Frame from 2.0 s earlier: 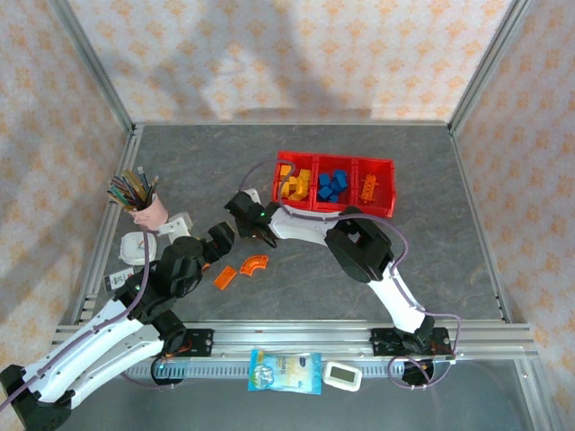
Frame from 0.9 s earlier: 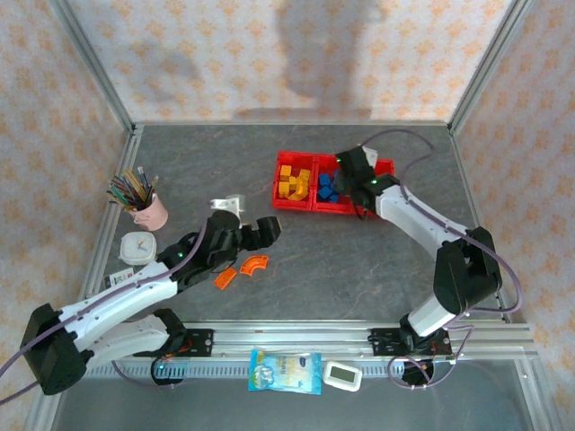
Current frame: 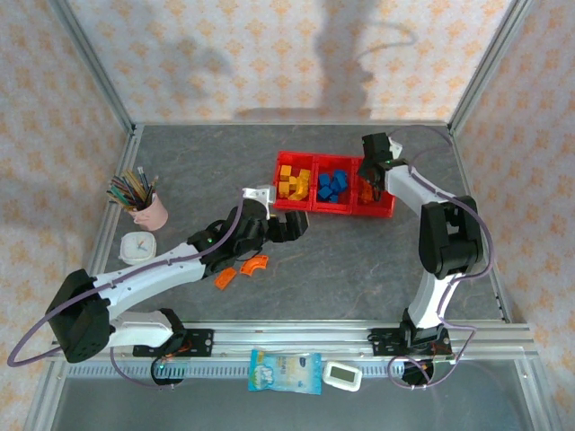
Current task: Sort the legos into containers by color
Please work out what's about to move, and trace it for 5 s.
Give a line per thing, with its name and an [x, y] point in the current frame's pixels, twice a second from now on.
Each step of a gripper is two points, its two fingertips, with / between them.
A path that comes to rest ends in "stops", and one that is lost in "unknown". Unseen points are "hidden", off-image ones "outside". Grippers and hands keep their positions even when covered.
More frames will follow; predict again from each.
left gripper: [305, 215]/[280, 221] [304, 213]/[277, 217] [270, 218]/[240, 224] [235, 227]/[205, 234] [203, 235]/[177, 244] [195, 232]/[168, 241] [187, 228]/[160, 239] [184, 227]/[156, 238] [193, 223]/[164, 237] [230, 217]/[198, 230] [266, 215]/[234, 222]
right gripper: [361, 179]/[369, 181] [356, 168]/[373, 176] [296, 204]/[302, 195] [241, 233]/[239, 216] [200, 251]/[194, 235] [203, 251]/[196, 236] [206, 251]/[198, 237] [207, 250]/[201, 238] [224, 240]/[218, 229] [287, 213]/[284, 200] [348, 187]/[353, 184]

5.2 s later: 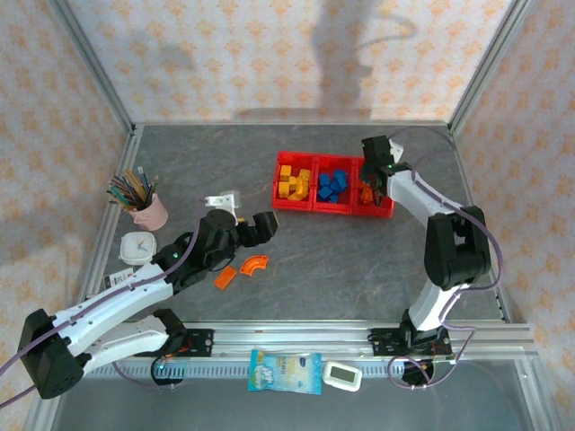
left gripper: [274, 215]/[243, 220] [270, 211]/[238, 216] [250, 212]/[219, 221] [224, 220]/[194, 233] [217, 224]/[188, 238] [217, 224]/[186, 239] [217, 224]/[186, 239] [211, 222]/[179, 237] [208, 220]/[175, 235] stops
right gripper: [364, 181]/[373, 184] [353, 175]/[370, 179] [298, 208]/[304, 196] [255, 260]/[252, 241] [244, 283]/[238, 260] [249, 286]/[240, 261] [261, 287]/[250, 262] [246, 279]/[239, 262] [236, 273]/[231, 261] [230, 275]/[226, 263] [227, 277]/[224, 265]

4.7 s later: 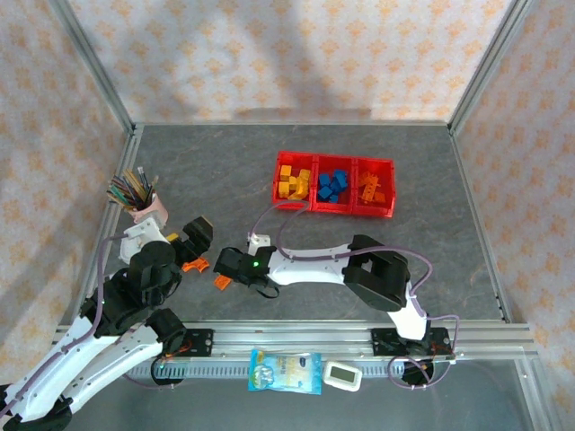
left gripper: [208, 220]/[175, 235] [206, 221]/[174, 236] [215, 220]/[182, 234] [243, 215]/[211, 226] [262, 211]/[232, 220] [261, 208]/[231, 218] [241, 210]/[209, 222] [213, 218]/[181, 234] [190, 220]/[159, 239] [185, 223]/[155, 242] [180, 225]/[151, 244]
right gripper: [227, 277]/[224, 265] [227, 277]/[224, 265] [245, 269]/[242, 257] [309, 225]/[307, 212] [351, 191]/[356, 183] [351, 181]/[365, 184] [295, 207]/[300, 192] [237, 262]/[235, 243] [210, 279]/[205, 259] [206, 285]/[207, 266] [202, 292]/[210, 272]

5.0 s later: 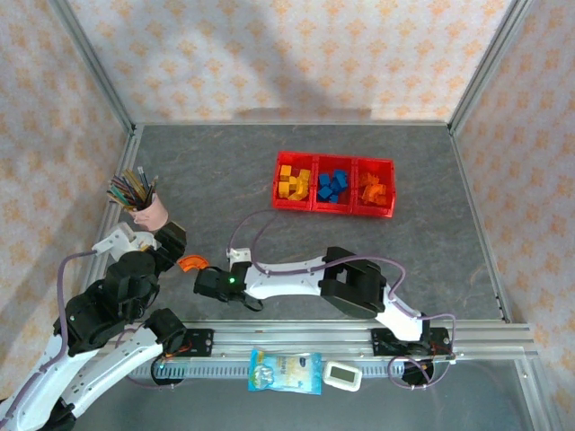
curved orange lego: [192, 262] [193, 262] [195, 263] [193, 263] [192, 264] [190, 264] [215, 244] [272, 207] [370, 171] [371, 183] [371, 183]
left gripper: [180, 225]/[151, 244] [190, 222]/[161, 240] [227, 211]/[198, 224] [205, 215]/[177, 230] [182, 218]/[156, 235] [160, 222]/[135, 240] [173, 215]/[147, 232] [204, 203]/[178, 218] [247, 187]/[218, 198] [201, 191]/[166, 196] [197, 204]/[155, 216]
right gripper: [202, 292]/[210, 272] [232, 270]/[236, 257] [344, 190]/[347, 179] [292, 223]/[292, 203] [239, 256]/[237, 227] [187, 289]/[181, 251] [219, 266]/[211, 237] [279, 229]/[273, 204] [373, 190]/[382, 174] [397, 189]/[429, 193] [390, 199]/[429, 214]

